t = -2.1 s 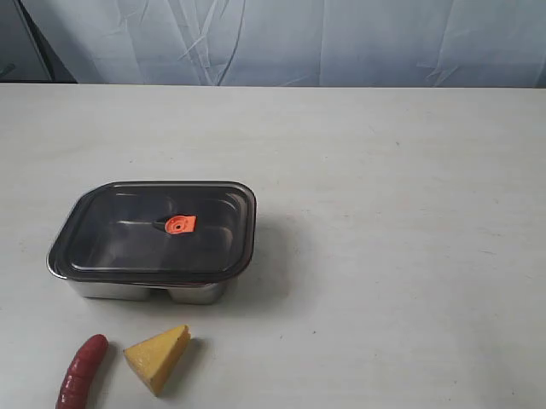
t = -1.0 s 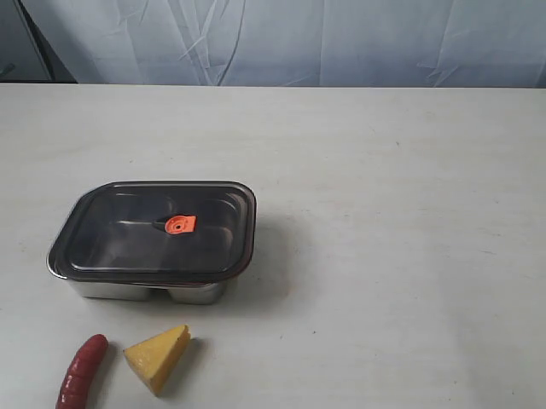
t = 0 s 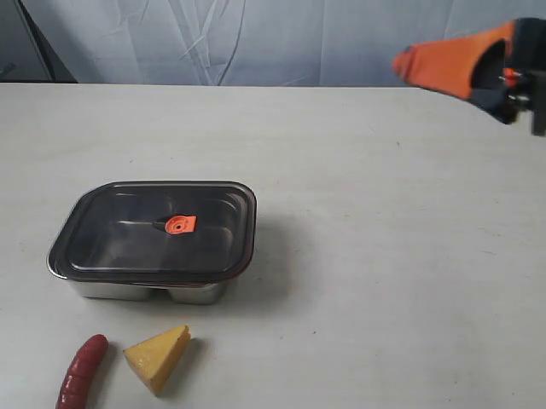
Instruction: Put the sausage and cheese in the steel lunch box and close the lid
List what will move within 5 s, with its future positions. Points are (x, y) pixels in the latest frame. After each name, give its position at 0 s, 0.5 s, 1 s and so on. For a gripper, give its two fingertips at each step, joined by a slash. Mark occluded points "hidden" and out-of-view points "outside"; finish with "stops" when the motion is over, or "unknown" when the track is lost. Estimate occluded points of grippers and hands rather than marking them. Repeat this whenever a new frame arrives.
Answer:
transparent lid with orange seal and valve: (154, 231) (154, 231) (154, 231) (154, 231) (154, 231) (154, 231) (151, 230) (161, 185) (200, 109) (304, 68) (346, 98)
robot's right gripper: (409, 61)/(409, 61) (298, 177)/(314, 196) (243, 242)/(259, 255) (230, 230)/(249, 242) (232, 227)/(251, 238) (223, 236)/(243, 244) (226, 235)/(236, 239) (217, 211)/(224, 215) (270, 95)/(275, 101) (359, 74)/(370, 70) (391, 106)/(399, 92)

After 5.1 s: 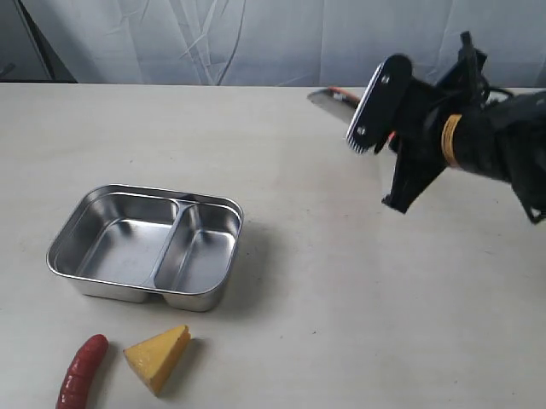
transparent lid with orange seal and valve: (352, 107) (320, 183) (309, 232) (313, 250) (317, 253) stops
robot's right gripper: (388, 136)/(395, 122) (347, 215)/(351, 201) (334, 291)/(336, 273) (333, 321)/(338, 280) (148, 338)/(143, 283) (97, 336)/(104, 303) outside/(93, 368) (1, 371)/(62, 339) (8, 355)/(71, 335) (36, 359)/(95, 341) (55, 372)/(111, 356)

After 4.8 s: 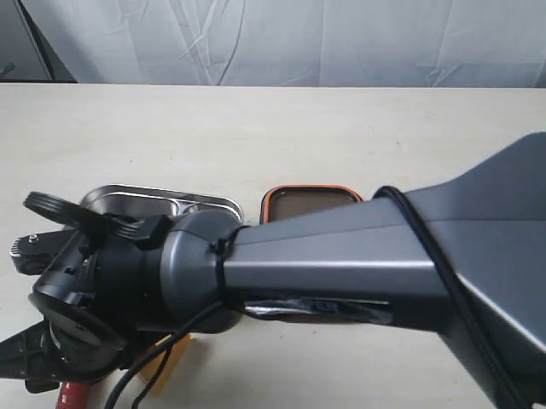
red sausage: (81, 375) (81, 375) (81, 375) hidden hidden hidden (136, 218) (131, 226) (133, 239) stops
robot's right gripper: (52, 369)/(108, 352) (58, 377)/(112, 363) (53, 377)/(107, 364) (52, 393)/(100, 381) (62, 393)/(97, 383) (70, 269)/(107, 256) (112, 219)/(143, 208) (104, 220)/(134, 206) (127, 229)/(165, 209) (157, 271)/(192, 233) (199, 371)/(187, 317)

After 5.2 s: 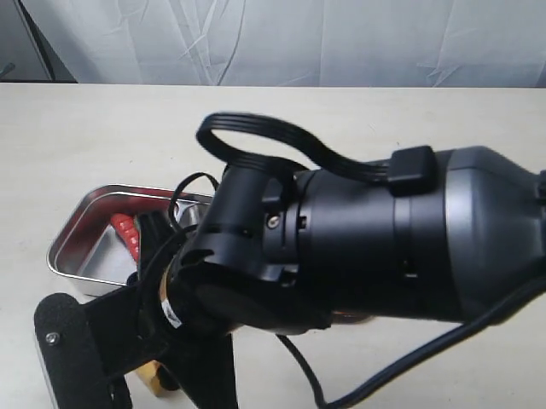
yellow cheese wedge: (158, 357) (158, 357) (158, 357) (158, 357) hidden hidden (157, 253) (170, 225) (195, 235) (205, 252) (205, 252)
robot's right gripper: (170, 360)/(151, 310) (133, 369)/(118, 317) (179, 370)/(145, 316) (173, 380)/(140, 328) (166, 382)/(139, 339) (159, 381)/(135, 335) (136, 316)/(122, 261) (176, 233)/(180, 184) (182, 237)/(188, 188) (249, 210)/(284, 185) (354, 223)/(394, 212)

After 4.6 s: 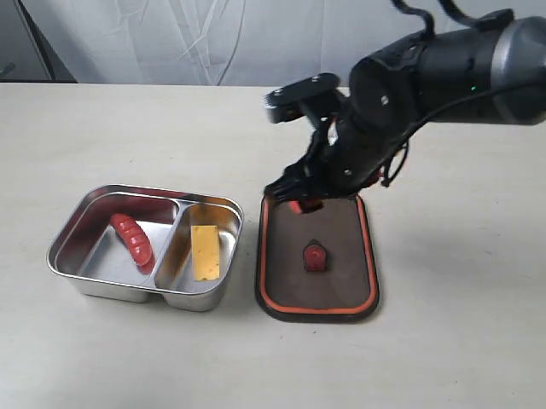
transparent lid with orange seal and valve: (317, 253) (317, 253) (317, 253) (324, 250) (338, 203) (344, 158) (324, 146) (241, 189) (214, 211) (188, 223) (157, 236)
robot's left gripper: outside outside outside outside outside outside outside outside (31, 230)/(29, 215) (43, 238)/(44, 224) (44, 239)/(45, 225)
robot's right gripper: (289, 205)/(327, 187) (355, 232)/(394, 221) (353, 258)/(391, 247) (367, 255)/(376, 252) (398, 188)/(408, 185) (404, 138)/(415, 135) (396, 131)/(406, 128) (305, 167)/(315, 161) (281, 183)/(290, 177) (257, 193)/(267, 187) (244, 197)/(253, 191)

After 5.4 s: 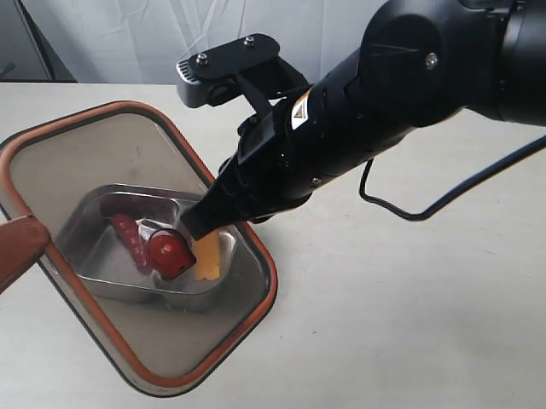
transparent lid with orange seal and valve: (135, 247) (132, 246) (131, 244) (130, 242) (124, 230) (112, 204) (52, 138) (12, 89) (49, 109) (85, 120) (98, 114)
robot's left gripper: (44, 239)/(45, 225) (41, 236)/(42, 222) (43, 239)/(45, 225) (61, 237)/(66, 221) (82, 238)/(85, 233) (65, 209)/(69, 204) outside/(7, 137) outside outside/(11, 117) (38, 140)/(48, 158) (24, 38)/(36, 59)
robot's right gripper: (221, 207)/(230, 200) (219, 206)/(229, 199) (217, 202)/(227, 195) (217, 201)/(226, 195) (216, 201)/(226, 194) (190, 178)/(224, 157) (279, 86)/(316, 65) (306, 58)/(346, 39) (340, 40)/(384, 22) (456, 88)/(503, 73) (514, 101)/outside

